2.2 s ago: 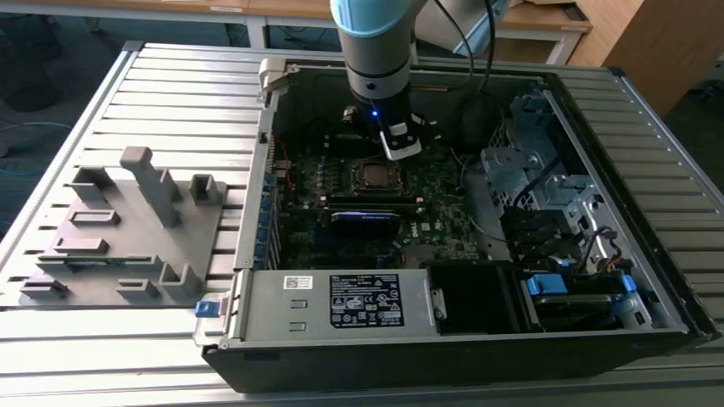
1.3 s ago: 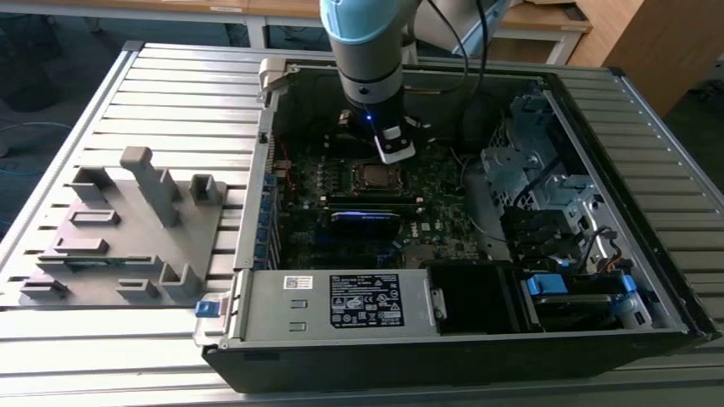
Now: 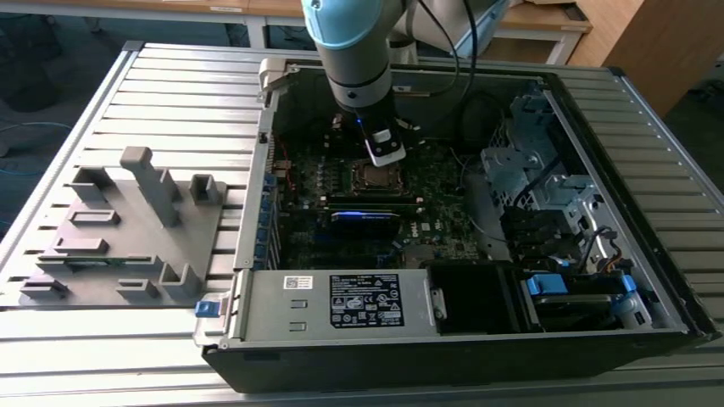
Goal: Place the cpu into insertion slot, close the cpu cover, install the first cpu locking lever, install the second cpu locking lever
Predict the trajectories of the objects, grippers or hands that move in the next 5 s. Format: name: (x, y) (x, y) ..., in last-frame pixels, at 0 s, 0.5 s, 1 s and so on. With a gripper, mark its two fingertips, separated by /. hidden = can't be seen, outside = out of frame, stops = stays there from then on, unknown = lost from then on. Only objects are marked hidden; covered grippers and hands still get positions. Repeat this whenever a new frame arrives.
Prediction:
gripper: (380, 154)/(380, 154) (380, 154)/(380, 154) (380, 152)/(380, 152) (380, 147)/(380, 147) (380, 144)/(380, 144) (380, 141)/(380, 141) (380, 137)/(380, 137) stops

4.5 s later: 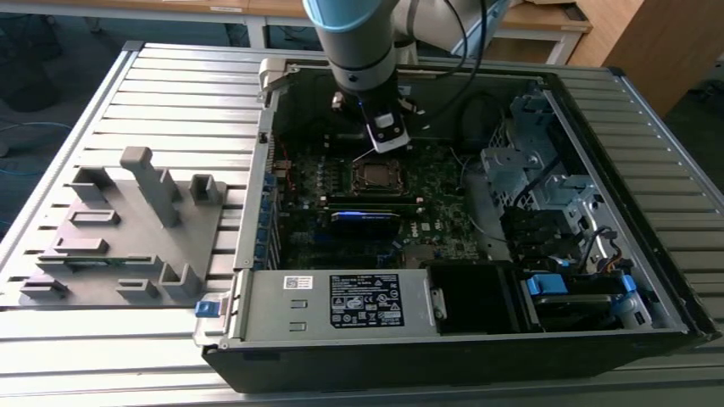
gripper: (382, 133)/(382, 133) (382, 135)/(382, 135) (382, 137)/(382, 137) (383, 138)/(382, 138) (383, 140)/(383, 140) (383, 141)/(382, 141) (382, 143)/(382, 143) (382, 146)/(382, 146) (381, 150)/(381, 150) stops

